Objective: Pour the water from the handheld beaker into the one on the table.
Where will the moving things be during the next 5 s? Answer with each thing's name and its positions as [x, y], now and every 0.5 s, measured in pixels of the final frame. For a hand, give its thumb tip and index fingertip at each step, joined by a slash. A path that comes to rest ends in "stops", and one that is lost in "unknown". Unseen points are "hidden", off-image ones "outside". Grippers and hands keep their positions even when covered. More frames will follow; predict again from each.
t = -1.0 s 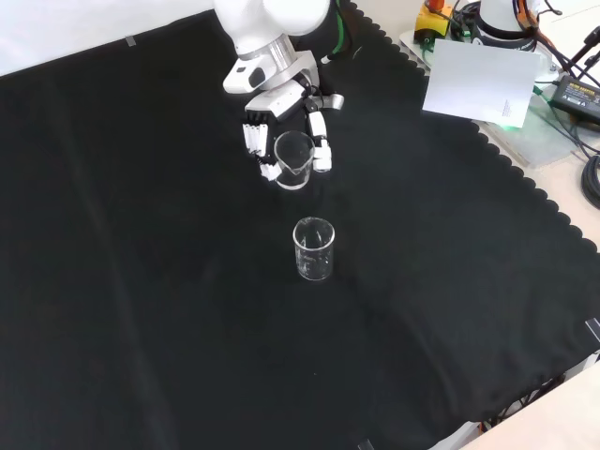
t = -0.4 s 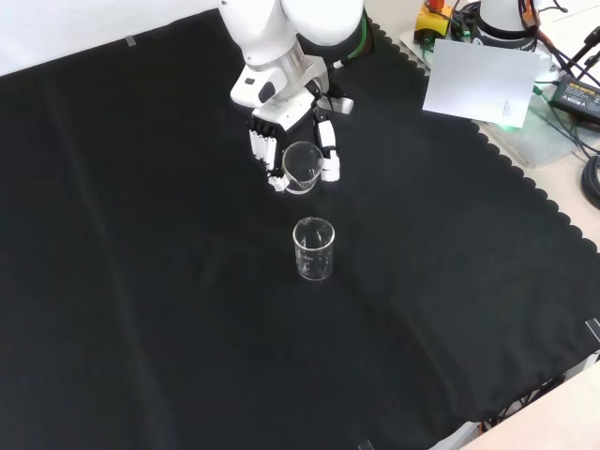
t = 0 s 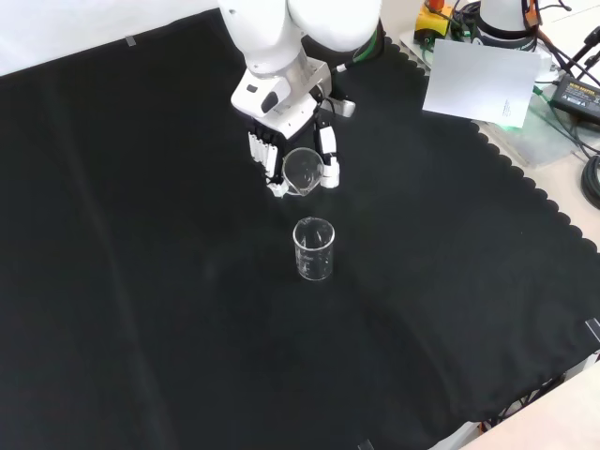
clear glass beaker: [303, 172] [305, 182] [305, 187] [307, 188] [309, 189] [312, 191] [318, 193] [323, 194] [326, 194] [324, 193] [322, 192]
white five-fingered robot hand: [328, 184]/[282, 193] [328, 193]/[281, 202] [327, 196]/[280, 205] [330, 196]/[283, 206] [333, 197]/[285, 207] [336, 197]/[288, 209] [341, 198]/[293, 211] [346, 200]/[299, 214] [348, 200]/[301, 214] [345, 198]/[299, 212] [343, 197]/[296, 211]

